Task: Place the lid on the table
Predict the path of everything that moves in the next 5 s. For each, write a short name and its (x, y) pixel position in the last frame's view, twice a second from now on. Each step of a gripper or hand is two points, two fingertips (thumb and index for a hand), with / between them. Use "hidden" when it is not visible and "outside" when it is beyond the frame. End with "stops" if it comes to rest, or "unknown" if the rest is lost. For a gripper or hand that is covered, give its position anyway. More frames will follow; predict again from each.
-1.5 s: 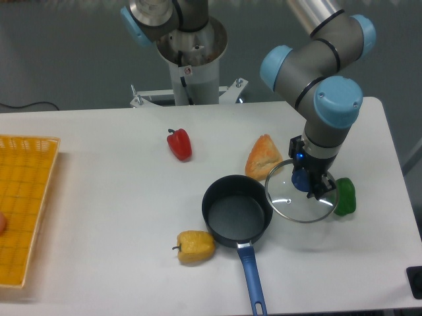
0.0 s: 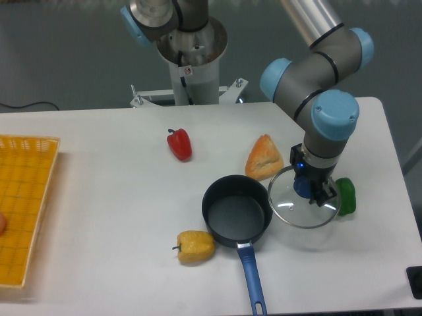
glass lid with blue knob: (304, 197) (309, 209) (314, 209) (322, 192) (331, 174) (341, 156) (349, 150) (353, 150) (355, 151) (356, 152) (355, 156)
green bell pepper: (340, 196) (340, 196) (340, 196) (340, 196) (340, 196) (340, 196) (340, 196) (340, 196) (331, 193) (307, 190) (289, 190)
human hand: outside outside outside outside outside outside outside (327, 235)/(326, 218) (326, 234)/(321, 222) (326, 221)/(326, 212) (338, 273)/(335, 263)
gripper: (313, 201)/(299, 181) (321, 214)/(306, 194) (325, 213)/(311, 193) (331, 194)/(318, 174) (339, 172)/(328, 152) (350, 159)/(341, 140) (357, 150)/(350, 131) (362, 156)/(355, 138) (362, 155)/(355, 136) (364, 155)/(358, 137) (362, 160)/(357, 142)

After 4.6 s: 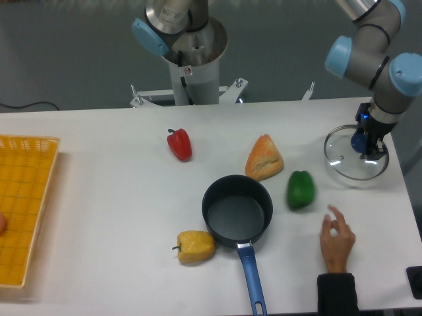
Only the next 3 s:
glass lid with blue knob: (356, 152) (355, 157) (354, 160) stops
green bell pepper: (301, 190) (286, 190) stops
human hand: (327, 216)/(330, 207) (341, 289)/(336, 279) outside outside outside outside outside
gripper: (364, 156)/(358, 137) (362, 161)/(356, 143) (361, 163)/(356, 144) (361, 164)/(356, 145) (361, 165)/(356, 145) (362, 165)/(356, 144) (366, 167)/(357, 139)

